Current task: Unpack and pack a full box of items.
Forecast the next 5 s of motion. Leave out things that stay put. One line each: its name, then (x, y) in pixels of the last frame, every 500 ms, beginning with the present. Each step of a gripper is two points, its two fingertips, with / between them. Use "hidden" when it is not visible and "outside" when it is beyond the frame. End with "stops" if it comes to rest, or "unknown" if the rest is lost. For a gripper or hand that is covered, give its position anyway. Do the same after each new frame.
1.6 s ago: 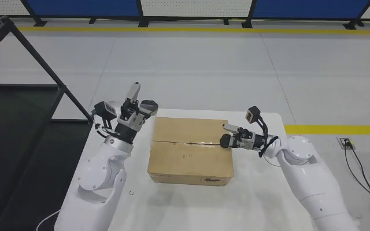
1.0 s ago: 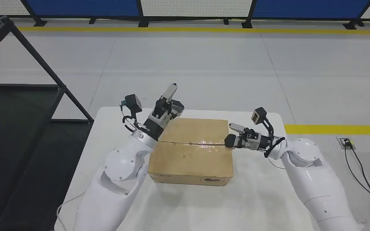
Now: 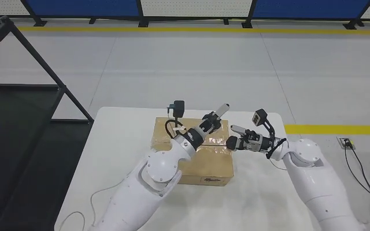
robot's left gripper: (214, 119)/(227, 104) (218, 116)/(230, 102) (157, 108)/(143, 99) (115, 140)/(91, 128) (141, 141)/(124, 126) (153, 140)/(141, 124) (154, 142)/(143, 127) stops
robot's right gripper: (232, 126)/(227, 143) (231, 125)/(226, 142) (231, 128)/(227, 143) (228, 129)/(225, 141) (224, 128)/(222, 140) (223, 127)/(222, 137) (222, 120)/(225, 128) (208, 126)/(228, 115) (196, 126)/(226, 107) (187, 121)/(218, 99) (192, 125)/(218, 101)

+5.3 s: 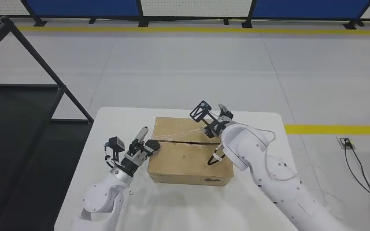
robot's right gripper: (200, 131)/(225, 105) (200, 131)/(226, 107) (206, 123)/(235, 103) (209, 121)/(241, 104) (208, 123)/(238, 104) (212, 125)/(241, 106) (218, 121)/(227, 115) (222, 109)/(230, 106) (218, 114)/(244, 109) (229, 112)/(244, 124) (227, 118)/(233, 125)

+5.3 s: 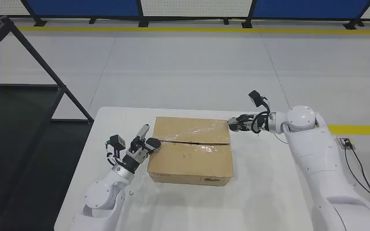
brown cardboard box: (191, 151) (191, 151) (191, 151) (191, 151) (191, 151) (191, 151) (192, 152) (200, 153) (204, 154) (206, 156) (207, 159)
clear packing tape strip: (187, 133) (187, 131) (186, 131) (185, 130) (184, 129) (183, 128) (183, 127) (185, 129) (185, 131) (184, 133) (183, 141)
robot's left gripper: (157, 141)/(146, 124) (157, 141)/(145, 124) (156, 140)/(145, 124) (153, 133)/(139, 116) (156, 134)/(144, 116) (154, 137)/(141, 119) (144, 142)/(128, 125) (155, 147)/(141, 130) (157, 151)/(144, 135) (148, 151)/(133, 134) (147, 151)/(131, 136)
robot's right gripper: (226, 121)/(229, 124) (223, 116)/(223, 116) (217, 116)/(217, 116) (215, 117)/(215, 117) (212, 112)/(212, 112) (210, 114)/(209, 114) (208, 116)/(208, 116) (208, 118)/(208, 118) (206, 119)/(206, 119) (202, 124)/(202, 124) (195, 136)/(195, 136)

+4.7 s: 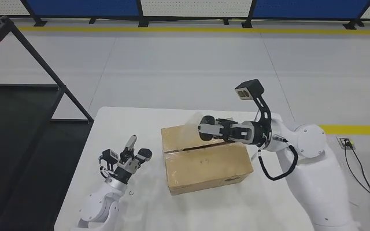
brown cardboard box: (206, 157) (208, 160) (208, 160) (208, 160) (208, 160) (208, 160) (208, 160) (208, 160) (209, 160) (211, 160) (213, 161)
clear packing tape strip: (183, 135) (183, 146) (187, 140) (193, 141) (199, 142) (205, 143) (207, 145) (209, 147) (212, 149) (212, 153) (210, 158)
robot's left gripper: (148, 151)/(133, 135) (147, 151)/(131, 136) (149, 152)/(128, 141) (164, 154)/(147, 142) (168, 155)/(154, 142) (169, 155)/(156, 142) stops
robot's right gripper: (198, 127)/(197, 127) (196, 140)/(196, 140) (204, 123)/(204, 123) (220, 124)/(219, 124) (230, 122)/(229, 122) (236, 124)/(236, 124) (244, 124)/(244, 124) (250, 127)/(250, 127) (251, 132)/(251, 132) (252, 139)/(252, 139) (246, 151)/(246, 151)

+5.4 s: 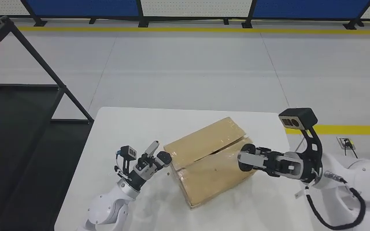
clear packing tape strip: (207, 161) (204, 164) (210, 160) (216, 155) (220, 151) (223, 151) (223, 151) (223, 152) (219, 150) (216, 147) (214, 147)
robot's left gripper: (168, 155)/(155, 141) (167, 154)/(153, 141) (166, 154)/(152, 141) (174, 161)/(160, 151) (181, 168)/(171, 156) (182, 168)/(173, 155) (181, 167)/(172, 154) (175, 159)/(163, 147) (174, 165)/(166, 152) (178, 181)/(176, 176) (181, 195)/(190, 196)
robot's right gripper: (237, 156)/(237, 155) (227, 162)/(227, 162) (240, 139)/(240, 139) (254, 130)/(254, 130) (257, 126)/(257, 126) (261, 121)/(261, 121) (259, 120)/(259, 120) (258, 126)/(258, 126) (248, 130)/(248, 130) (241, 112)/(241, 112) (238, 112)/(238, 112)

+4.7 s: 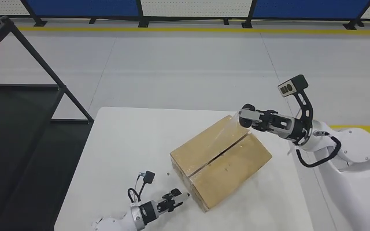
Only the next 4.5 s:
brown cardboard box: (220, 162) (220, 162) (220, 161) (217, 155) (215, 152) stops
clear packing tape strip: (214, 147) (214, 147) (214, 146) (211, 140) (201, 135) (189, 133) (176, 131) (166, 131) stops
robot's left gripper: (180, 194)/(188, 195) (184, 200)/(202, 210) (189, 193)/(217, 216) (180, 182)/(210, 199) (160, 173)/(190, 182) (149, 172)/(177, 178) (147, 174)/(174, 181) (148, 177)/(175, 184) (147, 178)/(174, 185) (146, 165)/(171, 169)
robot's right gripper: (238, 112)/(238, 112) (238, 112)/(238, 112) (238, 112)/(238, 112) (238, 112)/(238, 112) (237, 112)/(236, 112) (207, 105)/(207, 105) (178, 107)/(178, 107) (157, 110)/(157, 110) (146, 112)/(146, 112) (155, 111)/(155, 111)

